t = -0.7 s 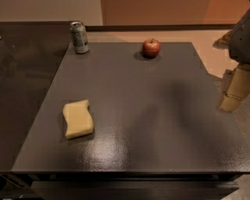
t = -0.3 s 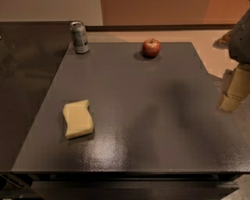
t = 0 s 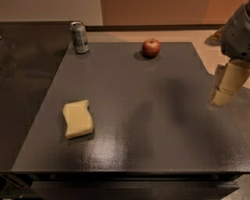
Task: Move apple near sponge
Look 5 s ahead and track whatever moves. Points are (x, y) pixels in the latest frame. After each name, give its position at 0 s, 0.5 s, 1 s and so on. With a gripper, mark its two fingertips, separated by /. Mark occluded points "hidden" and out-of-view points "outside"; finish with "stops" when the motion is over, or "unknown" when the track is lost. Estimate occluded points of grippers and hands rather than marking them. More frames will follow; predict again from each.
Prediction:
robot gripper with beige fingers: (213, 107)/(206, 42) (191, 94)/(188, 38) (175, 82)/(178, 35) (161, 72)/(170, 34) (154, 67)/(162, 36) (147, 63)/(156, 38) (144, 60)/(151, 38) (143, 58)/(149, 39) (143, 58)/(148, 41) (146, 54)/(148, 44) (146, 53)/(147, 43)

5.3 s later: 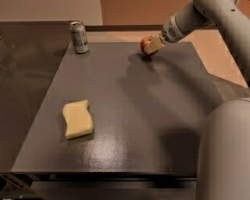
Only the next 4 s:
red apple: (150, 46) (148, 47) (145, 50) (134, 62) (121, 76) (112, 84) (104, 91) (100, 94) (98, 96)
robot gripper with beige fingers: (146, 52)/(147, 41) (147, 53)/(146, 41) (146, 58)/(143, 43) (137, 71)/(132, 55) (125, 86)/(119, 68) (116, 94)/(110, 77) (108, 101)/(102, 84) (104, 104)/(99, 87) (102, 106)/(96, 89)

